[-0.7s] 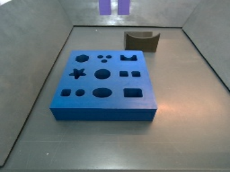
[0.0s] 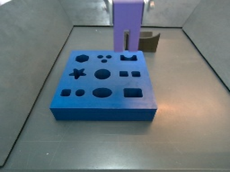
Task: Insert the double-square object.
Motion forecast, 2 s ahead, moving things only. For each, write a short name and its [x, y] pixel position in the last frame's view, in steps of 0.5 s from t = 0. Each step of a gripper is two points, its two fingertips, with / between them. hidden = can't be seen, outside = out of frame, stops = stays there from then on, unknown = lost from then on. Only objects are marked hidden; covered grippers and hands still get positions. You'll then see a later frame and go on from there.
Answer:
purple double-square peg: [127, 24] [132, 45] [132, 58] [135, 66] [134, 73]
robot gripper: [112, 25]/[142, 25] [118, 46]/[146, 46] [119, 58]/[146, 58] [123, 67]/[148, 67] [122, 74]/[147, 74]

